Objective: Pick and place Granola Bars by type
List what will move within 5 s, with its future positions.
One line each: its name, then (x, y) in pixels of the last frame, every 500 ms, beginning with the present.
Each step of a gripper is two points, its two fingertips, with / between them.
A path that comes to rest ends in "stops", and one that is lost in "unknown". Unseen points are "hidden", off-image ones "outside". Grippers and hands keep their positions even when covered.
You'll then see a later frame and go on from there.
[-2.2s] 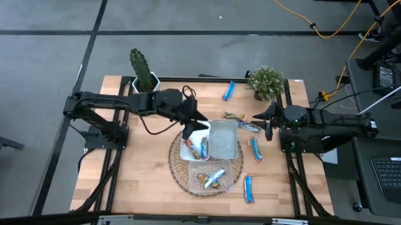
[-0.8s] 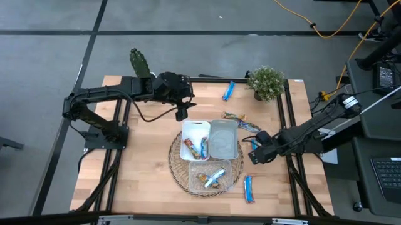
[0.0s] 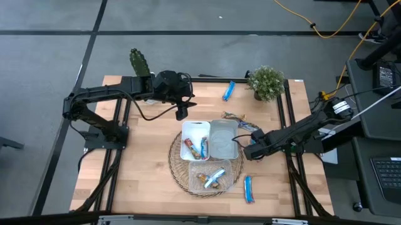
blue granola bar: (256, 149) (256, 149) (257, 126) (252, 101) (219, 99) (197, 121) (193, 133) (193, 138) stops
robot's left gripper: (195, 97)/(196, 104) (195, 98)/(196, 105) (194, 94)/(195, 102) (190, 89)/(193, 96) (173, 70)/(177, 77) (170, 68)/(175, 76) (172, 70)/(176, 78) (172, 70)/(176, 78) (172, 74)/(176, 81) (172, 73)/(176, 80) (170, 72)/(174, 78)
robot's right gripper: (253, 152)/(263, 148) (255, 150)/(256, 150) (253, 124)/(254, 124) (253, 102)/(254, 101) (215, 100)/(215, 99) (196, 125)/(196, 124) (194, 132)/(195, 131) (195, 136)/(197, 130) (230, 122)/(234, 116) (260, 106)/(265, 101) (253, 116)/(258, 108)

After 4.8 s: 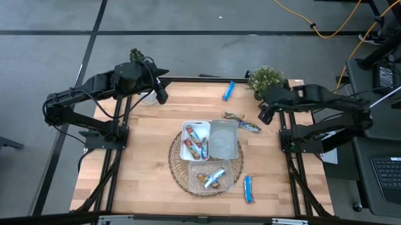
dark blue and silver granola bar: (249, 126) (249, 126) (249, 126) (249, 126) (248, 125) (249, 124) (249, 124) (249, 125) (249, 127) (252, 123) (249, 109)
robot's left gripper: (170, 71)/(174, 78) (171, 73)/(176, 80) (177, 77)/(181, 83) stops
robot's right gripper: (259, 107)/(265, 99) (251, 124)/(257, 116) (250, 127)/(256, 120) (249, 127)/(253, 123) (252, 121)/(254, 120) (253, 106)/(253, 106) (244, 119)/(250, 114) (241, 124)/(249, 117) (244, 123)/(245, 123) (248, 119)/(249, 119) (244, 102)/(244, 101)

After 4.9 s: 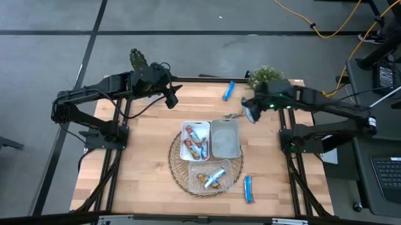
dark blue and silver granola bar: (248, 112) (250, 99) (234, 113) (228, 123) (227, 128) (223, 127) (219, 126) stops
robot's right gripper: (243, 104)/(243, 104) (243, 92)/(243, 91) (222, 104)/(222, 103) (222, 126)/(222, 125) (221, 126)/(222, 124) (221, 125)/(225, 120) (233, 107)/(238, 101) (237, 102)/(242, 94) (240, 110)/(242, 100) (238, 117)/(240, 107) (239, 118)/(240, 113)

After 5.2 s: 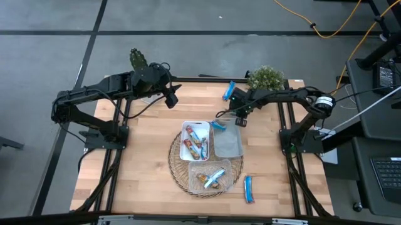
brown and blue granola bar: (234, 113) (229, 94) (229, 109) (229, 123) (221, 143) (216, 158) (211, 171) (207, 172) (207, 171) stops
robot's left gripper: (177, 78)/(181, 85) (177, 78)/(181, 85) (177, 79)/(181, 85) (177, 80)/(181, 87) (176, 82)/(179, 89) (175, 82)/(179, 89) (175, 83)/(179, 90) (172, 87)/(176, 94) (177, 93)/(180, 100) (179, 100)/(181, 107) (180, 102)/(180, 109)
robot's right gripper: (239, 115)/(239, 113) (239, 100)/(240, 98) (236, 96)/(236, 94) (240, 117)/(240, 115) (219, 146)/(218, 144) (223, 158)/(223, 156) (220, 173)/(219, 171) (218, 174)/(217, 171) (216, 176)/(215, 166) (237, 188)/(241, 182) (241, 189)/(246, 187)

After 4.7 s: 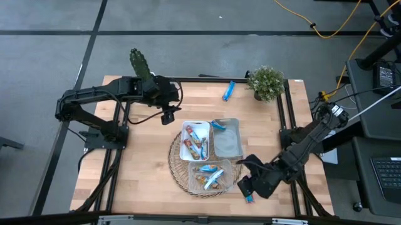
blue granola bar: (249, 189) hidden hidden hidden hidden (226, 144) (213, 111) (195, 98) (194, 95) stops
robot's left gripper: (179, 102)/(181, 109) (180, 102)/(180, 110) (180, 105)/(181, 112) (180, 105)/(181, 112) (181, 104)/(181, 112) (184, 103)/(181, 112) (185, 107)/(177, 120) (192, 89)/(191, 105) (198, 90)/(198, 99) (198, 94)/(198, 95) (196, 94)/(196, 95)
robot's right gripper: (242, 186)/(246, 183) (242, 194)/(249, 191) (243, 193)/(255, 189) (249, 191)/(250, 191) (253, 187)/(254, 186) (225, 148)/(226, 147) (216, 114)/(216, 113) (197, 101)/(197, 100) (195, 97)/(195, 96) (194, 100)/(195, 98) (206, 105)/(211, 90)

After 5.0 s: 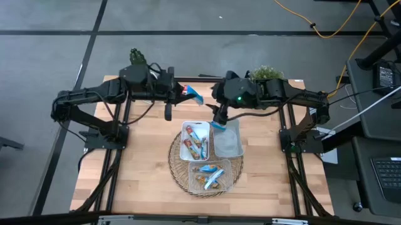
blue granola bar: (194, 94) (169, 91) (184, 117) (197, 139) (200, 144) stops
robot's left gripper: (196, 94)/(196, 95) (173, 90)/(173, 90) (190, 114)/(190, 115) (199, 132)/(199, 133) (199, 135)/(200, 140) (192, 116)/(193, 123) (167, 87)/(167, 96) (164, 75)/(166, 84) (163, 74)/(166, 82) (164, 76)/(167, 84) (165, 78)/(167, 87)
robot's right gripper: (206, 105)/(211, 90) (234, 117)/(241, 104) (239, 122)/(247, 111) (236, 113)/(244, 103) (236, 114)/(242, 103) (230, 98)/(239, 90) (225, 90)/(236, 85) (223, 87)/(235, 84) (223, 89)/(235, 88) (224, 92)/(233, 91) (223, 99)/(224, 99)

